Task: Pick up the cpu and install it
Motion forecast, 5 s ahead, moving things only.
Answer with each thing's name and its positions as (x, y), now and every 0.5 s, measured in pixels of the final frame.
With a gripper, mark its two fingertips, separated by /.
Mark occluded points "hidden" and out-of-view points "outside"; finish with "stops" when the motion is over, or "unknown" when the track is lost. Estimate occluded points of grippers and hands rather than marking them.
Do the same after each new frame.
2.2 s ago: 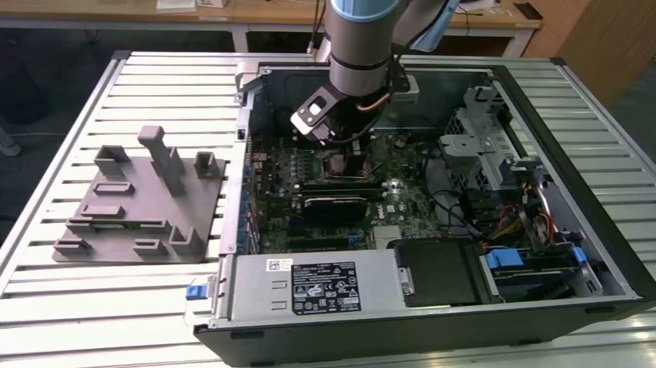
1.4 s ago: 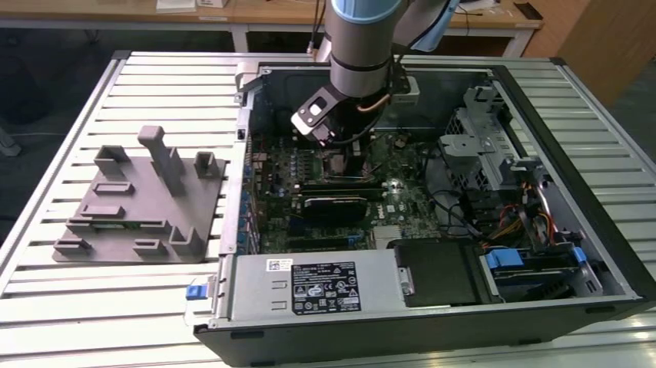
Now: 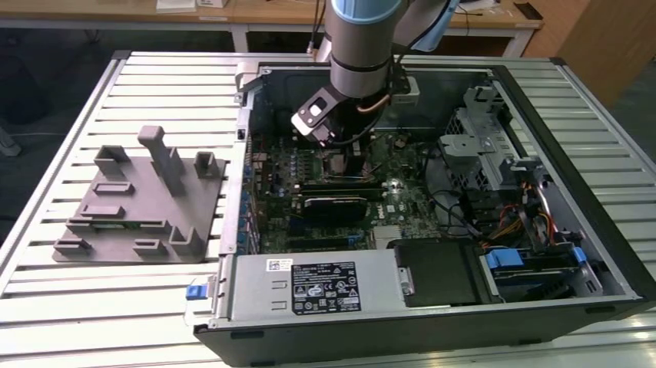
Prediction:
gripper: (348, 179)/(345, 157) (348, 176)/(346, 154) (348, 175)/(346, 154) (348, 173)/(346, 156) (348, 169)/(347, 161) (347, 166)/(347, 163) (347, 164)/(347, 164) (348, 160)/(348, 159) (349, 155)/(349, 154) stops

